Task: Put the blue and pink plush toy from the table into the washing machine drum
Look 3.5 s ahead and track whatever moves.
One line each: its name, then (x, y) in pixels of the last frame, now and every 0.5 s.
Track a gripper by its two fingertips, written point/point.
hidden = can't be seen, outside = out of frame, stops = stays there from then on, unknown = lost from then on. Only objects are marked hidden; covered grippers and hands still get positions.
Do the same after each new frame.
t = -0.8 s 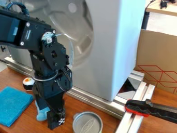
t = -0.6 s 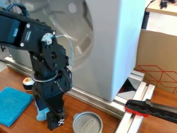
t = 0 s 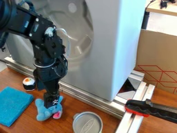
blue and pink plush toy: (49, 109) (49, 109) (50, 110) (47, 108) (50, 78) (54, 41) (59, 35) (65, 39)
black robot gripper: (48, 107)/(41, 90) (49, 110)/(42, 94) (52, 113)/(47, 103) (50, 110)/(47, 104) (52, 78)/(49, 74) (55, 42)/(52, 38) (60, 36)/(57, 32) (65, 39)/(57, 33)

